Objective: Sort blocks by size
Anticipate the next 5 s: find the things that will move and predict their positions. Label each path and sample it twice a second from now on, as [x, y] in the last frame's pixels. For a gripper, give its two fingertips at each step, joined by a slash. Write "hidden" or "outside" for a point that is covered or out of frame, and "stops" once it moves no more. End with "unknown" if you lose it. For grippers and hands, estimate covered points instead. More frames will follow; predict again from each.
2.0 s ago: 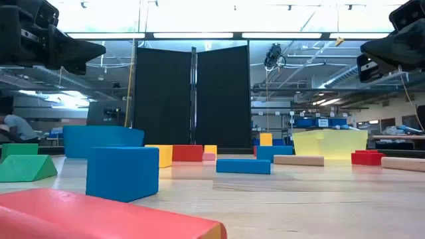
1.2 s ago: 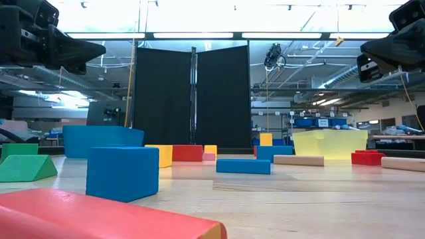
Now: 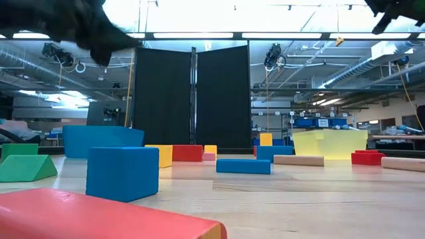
small blue block: [116, 155] [116, 155] [116, 155] [116, 155] hidden [151, 109] [106, 105] hidden hidden hidden hidden
robot's left gripper: [142, 51]/[142, 49] [133, 106]/[131, 109] [126, 133]/[119, 141] [126, 142]/[117, 148] [119, 158]/[110, 165] [153, 119]/[150, 121] [104, 107]/[108, 108] [144, 104]/[150, 98] [179, 81]/[180, 70] [174, 75]/[175, 63] [174, 72]/[175, 61]
robot's right gripper: outside outside [294, 10]/[294, 11] [291, 9]/[291, 10] [291, 6]/[291, 7] [291, 5]/[291, 6] [292, 12]/[291, 13] [294, 35]/[292, 41] [276, 79]/[273, 82] [278, 138]/[274, 134] [270, 159]/[269, 154]

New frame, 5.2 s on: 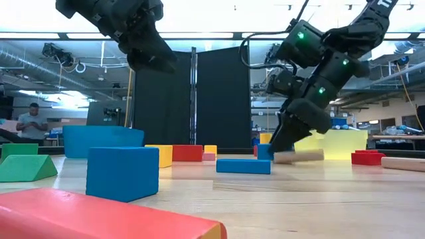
large blue rectangular block: [274, 153] [292, 123] [332, 110] hidden hidden hidden hidden hidden hidden hidden hidden
yellow cube: [159, 156] [159, 156] [159, 156] [159, 156] [159, 152] [150, 124] [110, 108] hidden hidden hidden hidden
robot's left gripper: [175, 72]/[176, 61] [175, 86]/[178, 76] [181, 116]/[182, 110] [165, 128]/[153, 129] [163, 165]/[154, 170] [156, 122]/[154, 125] [98, 116]/[104, 117] [110, 120]/[125, 119] [153, 75]/[159, 60] [151, 74]/[154, 59] [150, 74]/[154, 59]
robot's right gripper: [268, 151]/[267, 148] [283, 81]/[286, 79] [324, 113]/[333, 108] [288, 76]/[301, 76] [280, 53]/[289, 58] [287, 57]/[289, 61] [298, 71]/[295, 74] [297, 68]/[294, 72] [271, 113]/[279, 112] [255, 139]/[267, 136] [256, 142]/[261, 141]

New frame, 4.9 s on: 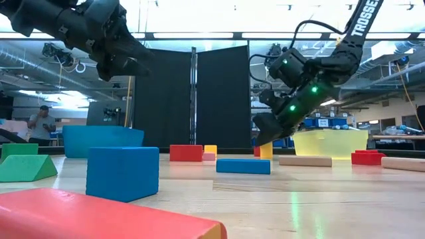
long yellow block: [266, 147] [298, 123] [323, 107] [323, 123] [322, 139] [321, 152] stops
green cube: [19, 156] [19, 156] [19, 156] [19, 156] [19, 156] [25, 153] [56, 139] [92, 116] hidden hidden hidden
robot's left gripper: [150, 73]/[154, 59] [153, 83]/[157, 70] [158, 104]/[163, 92] [112, 103]/[99, 94] [43, 128]/[12, 129] [29, 152]/outside [35, 162]/[16, 167] [101, 101]/[104, 104] [104, 121]/[114, 125] [150, 89]/[160, 79] [162, 68]/[168, 53]
robot's right gripper: [255, 145]/[263, 143] [265, 100]/[270, 99] [318, 112]/[326, 110] [285, 89]/[300, 90] [281, 83]/[292, 86] [280, 81]/[290, 84] [280, 80]/[290, 83] [279, 76]/[287, 80] [299, 89]/[298, 91] [360, 128]/[342, 127] [350, 139]/[333, 135]

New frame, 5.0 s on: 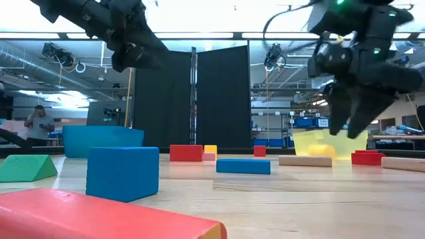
red studded brick: [368, 158] [366, 158] [341, 146] [250, 104] [151, 78] [124, 91] hidden hidden hidden hidden hidden
red rectangular block: [187, 153] [187, 153] [187, 153] [187, 153] [187, 153] [187, 153] [187, 153] [187, 153] [194, 147] [201, 141] [208, 135]
robot's left gripper: [162, 68]/[168, 53] [162, 66]/[166, 51] [163, 66]/[167, 51] [164, 22]/[166, 0] outside outside outside [149, 54]/[153, 40] [179, 125]/[180, 123] [186, 158]/[188, 163] [213, 138]/[215, 138]
robot's right gripper: [350, 139]/[333, 135] [377, 160]/[348, 153] [373, 166]/[358, 163] [224, 95]/[223, 95] [137, 75]/[145, 77] [107, 84]/[116, 86] [101, 89]/[120, 94] [172, 62]/[181, 66] [249, 39]/[255, 45] [254, 38]/[259, 44] [269, 2]/[272, 10]

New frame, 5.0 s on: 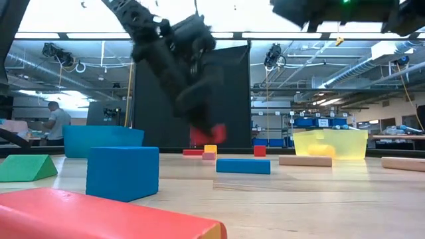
red rectangular block: [208, 135] [286, 95] [319, 111] hidden hidden hidden hidden hidden hidden hidden hidden
small red cube: [260, 151] [260, 151] [260, 151] [260, 151] [260, 151] [260, 151] [260, 151] [259, 151] [247, 147] [188, 127] [130, 107]
robot's left gripper: [213, 138]/[215, 138] [293, 97]/[296, 95] [324, 111]/[329, 106] [317, 83]/[325, 72] [235, 50]/[237, 46] [178, 42]/[179, 36] [164, 40]/[164, 34] [163, 37]/[163, 31] [162, 36]/[163, 30] [156, 5]/outside outside
robot's right gripper: [269, 2]/[272, 10] outside outside outside outside/[279, 3] [245, 94]/[251, 93] [262, 130]/[262, 127] [260, 151]/[260, 147] [256, 152]/[256, 150] [183, 99]/[188, 101] [119, 92]/[126, 97]

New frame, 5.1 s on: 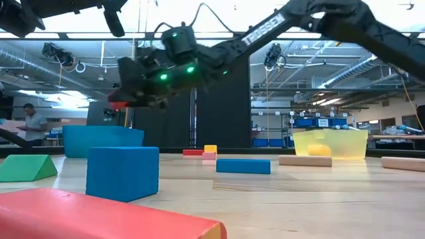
flat pink block: [209, 157] [209, 157] [209, 157] [209, 157] [209, 156] [210, 156] [237, 139] [294, 106] [327, 111] hidden hidden
robot's left gripper: outside outside [162, 64]/[164, 59] [195, 118]/[210, 114] [198, 151]/[221, 151] [199, 164]/[216, 165] [230, 151]/[238, 151] [291, 113]/[297, 109] [328, 117]/[335, 111] [317, 110]/[334, 98] [283, 68]/[290, 63]
robot's right gripper: [111, 95]/[118, 100] [108, 80]/[125, 91] [216, 59]/[226, 65] [266, 19]/[272, 29] [272, 13]/[276, 24] [272, 11]/[276, 23] [273, 8]/[276, 20] outside outside outside outside

